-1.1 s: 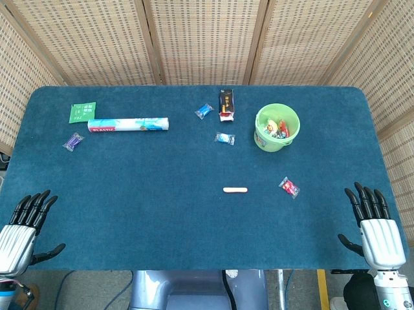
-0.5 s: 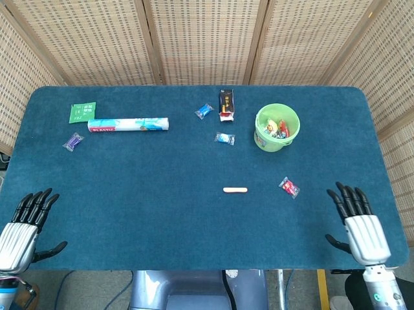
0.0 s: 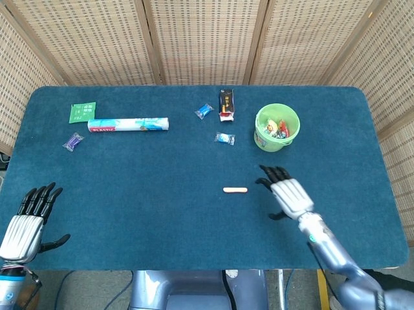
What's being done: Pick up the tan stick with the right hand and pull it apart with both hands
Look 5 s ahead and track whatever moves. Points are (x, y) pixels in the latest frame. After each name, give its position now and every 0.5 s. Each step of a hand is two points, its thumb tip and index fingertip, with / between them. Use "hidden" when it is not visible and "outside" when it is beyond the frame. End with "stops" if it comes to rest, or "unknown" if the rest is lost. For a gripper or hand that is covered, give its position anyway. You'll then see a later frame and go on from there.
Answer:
tan putty stick: (235, 190) (235, 190) (235, 190) (235, 190) (236, 190) (233, 189) (216, 184) (198, 181) (185, 184) (182, 187) (183, 189)
left robot hand: (69, 236)/(61, 189) (68, 231)/(61, 185) (70, 231)/(63, 185) (71, 232)/(65, 185) (71, 232)/(64, 185) (73, 229)/(68, 183) (81, 214)/(84, 169) (114, 201)/(122, 165) (153, 191)/(165, 168) (169, 192)/(181, 174) (176, 194)/(187, 179)
right robot hand: (270, 216)/(256, 181) (243, 197)/(237, 176) (240, 196)/(236, 181) (239, 194)/(236, 184) (238, 194)/(236, 185) (236, 193)/(234, 185) (220, 188)/(218, 180) (203, 186)/(201, 177) (189, 189)/(188, 180) (186, 191)/(185, 183) (187, 194)/(186, 184)

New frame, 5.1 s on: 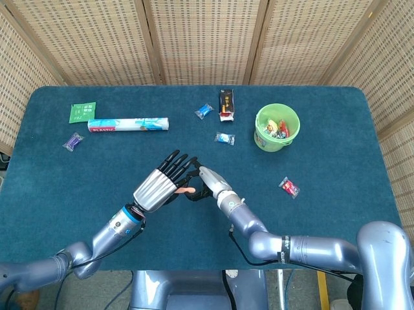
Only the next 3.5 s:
tan putty stick: (183, 190) (185, 190) (187, 189) (188, 187) (190, 185) (189, 180) (166, 166) (137, 154)
left robot hand: (177, 194)/(188, 180) (181, 194)/(190, 182) (182, 193)/(190, 182) (183, 191)/(190, 182) (182, 188)/(189, 178) (173, 178)/(178, 168) (146, 160)/(150, 150) (123, 147)/(126, 137)
right robot hand: (187, 194)/(186, 185) (189, 194)/(189, 185) (191, 193)/(190, 184) (192, 192)/(191, 184) (194, 190)/(193, 182) (200, 188)/(198, 180) (210, 188)/(209, 180) (218, 189)/(217, 180)

